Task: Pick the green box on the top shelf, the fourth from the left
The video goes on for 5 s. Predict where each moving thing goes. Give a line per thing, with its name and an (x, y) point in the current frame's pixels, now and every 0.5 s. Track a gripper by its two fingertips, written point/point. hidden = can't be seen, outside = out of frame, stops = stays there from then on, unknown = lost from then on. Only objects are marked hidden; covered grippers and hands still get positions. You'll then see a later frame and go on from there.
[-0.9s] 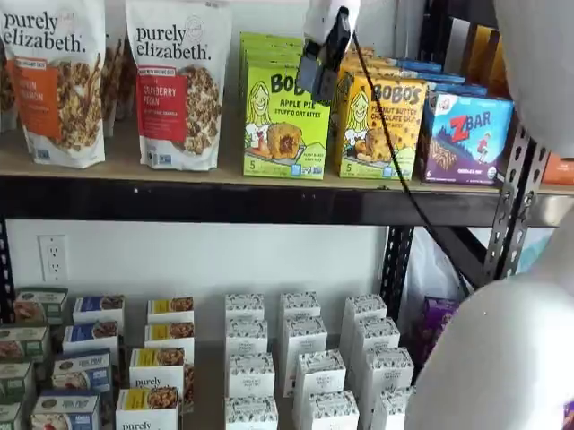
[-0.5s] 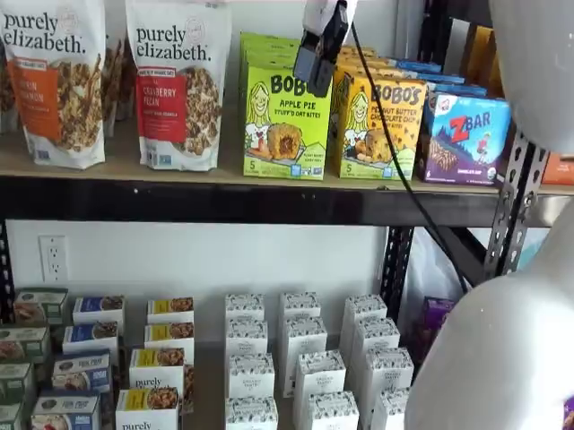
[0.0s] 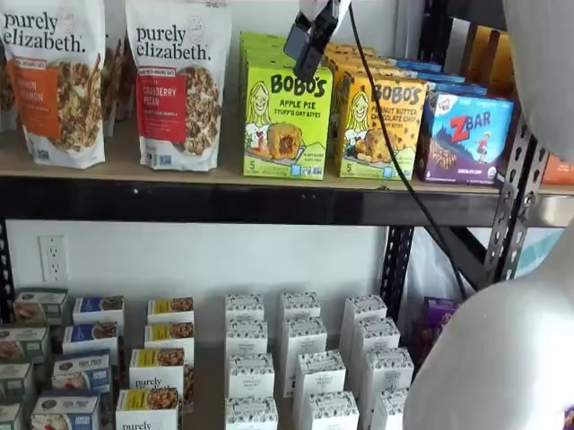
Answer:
black two-finger robot gripper: (302, 80)/(291, 56) (294, 75)/(286, 48) (287, 74)/(280, 46) (282, 77)/(275, 52) (285, 84)/(277, 60) (289, 91)/(280, 68) (291, 99)/(282, 75) (292, 106)/(283, 82) (291, 111)/(283, 89) (289, 113)/(282, 94) (286, 112)/(280, 97)

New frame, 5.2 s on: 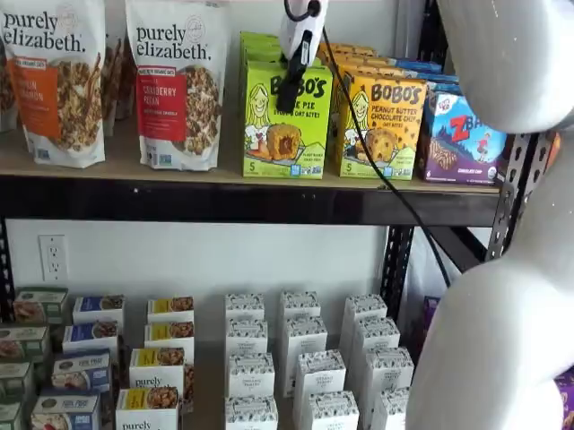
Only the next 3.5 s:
green Bobo's apple pie box: (286, 120) (284, 119) (284, 118) (291, 116) (299, 116) (306, 116) (320, 120) (335, 125)
black two-finger robot gripper: (284, 112)/(279, 98) (281, 110)/(276, 99) (281, 108)/(276, 97) (286, 105)/(281, 94) (295, 103)/(289, 92) (302, 102)/(296, 91) (318, 107)/(310, 96) (333, 112)/(325, 100)

